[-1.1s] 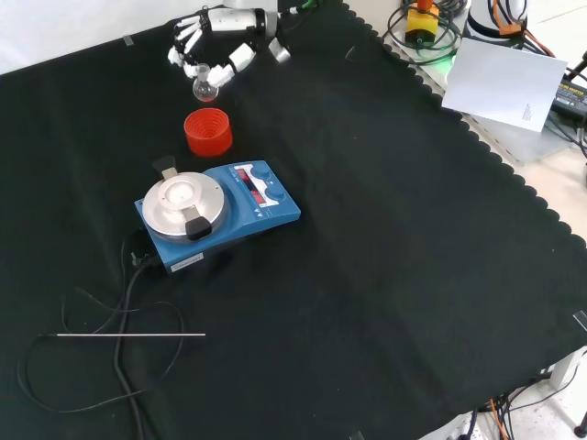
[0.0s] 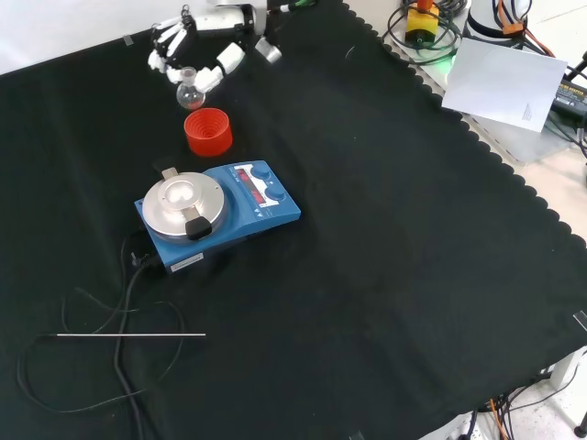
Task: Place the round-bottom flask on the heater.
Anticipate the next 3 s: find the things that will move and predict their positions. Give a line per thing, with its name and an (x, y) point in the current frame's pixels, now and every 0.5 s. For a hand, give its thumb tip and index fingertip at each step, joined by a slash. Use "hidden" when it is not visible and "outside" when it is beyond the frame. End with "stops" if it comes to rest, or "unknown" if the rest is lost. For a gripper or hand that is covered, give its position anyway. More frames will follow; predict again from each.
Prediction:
clear round-bottom flask: (190, 90) (167, 117) (168, 148) (177, 166) (181, 176) (182, 184) (181, 188)
white five-fingered robot hand: (197, 84)/(181, 77) (175, 110)/(157, 104) (176, 139)/(157, 135) (184, 156)/(166, 154) (189, 166)/(170, 165) (190, 174)/(171, 172) (190, 178)/(171, 176)

